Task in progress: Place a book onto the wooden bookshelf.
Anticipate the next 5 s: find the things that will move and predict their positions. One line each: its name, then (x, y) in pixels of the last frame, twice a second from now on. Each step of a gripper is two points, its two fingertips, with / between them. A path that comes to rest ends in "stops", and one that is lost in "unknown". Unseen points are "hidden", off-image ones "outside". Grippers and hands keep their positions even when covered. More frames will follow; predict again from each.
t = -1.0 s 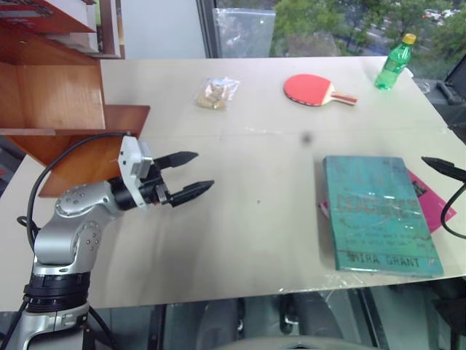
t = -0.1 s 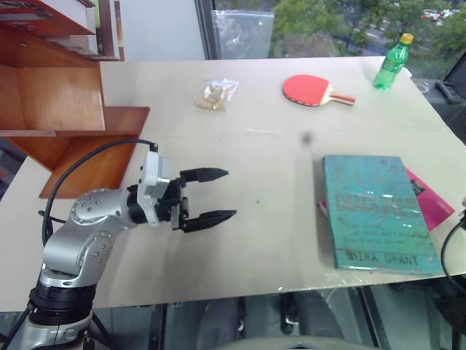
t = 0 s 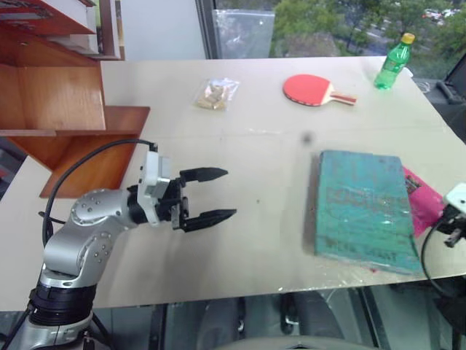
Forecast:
teal hardcover book: (365, 209) (298, 183) (283, 177) (283, 177) (283, 177) (281, 176) (269, 169) (226, 106) (127, 55) (58, 107) (58, 117)
pink book: (380, 212) (323, 184) (310, 180) stops
left gripper: (228, 172)/(237, 211) (222, 176)/(232, 211) (199, 181)/(211, 212) (206, 185)/(216, 190) (240, 174)/(248, 171) (260, 166)/(267, 158) (245, 162)/(250, 156) (204, 114)/(210, 110) (98, 48)/(104, 68) (33, 104)/(33, 117) outside
right gripper: (409, 222)/(404, 231) (336, 191)/(331, 199) (371, 191)/(360, 209) (360, 179)/(344, 224) (344, 175)/(324, 224) (334, 174)/(312, 226) (335, 174)/(313, 225) (338, 160)/(318, 210) (338, 143)/(321, 192) (300, 117)/(285, 177) (298, 117)/(285, 174)

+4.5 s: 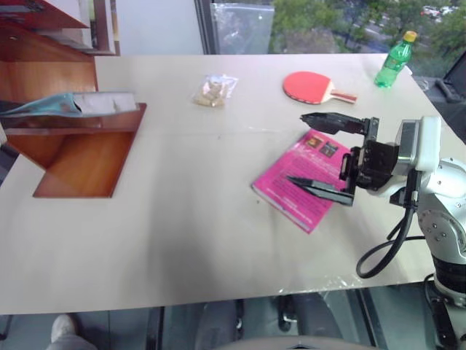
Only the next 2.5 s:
teal hardcover book: (58, 107) (58, 117) (57, 127) (64, 125) (58, 125) (58, 125)
left gripper: (33, 104)/(33, 117) outside outside (162, 155)/(166, 152) (103, 100)/(107, 98) (194, 161)/(210, 171)
right gripper: (300, 117)/(285, 177) (298, 117)/(285, 174) (295, 117)/(284, 171) (311, 118)/(298, 174) (323, 118)/(305, 176) (359, 176)/(340, 213)

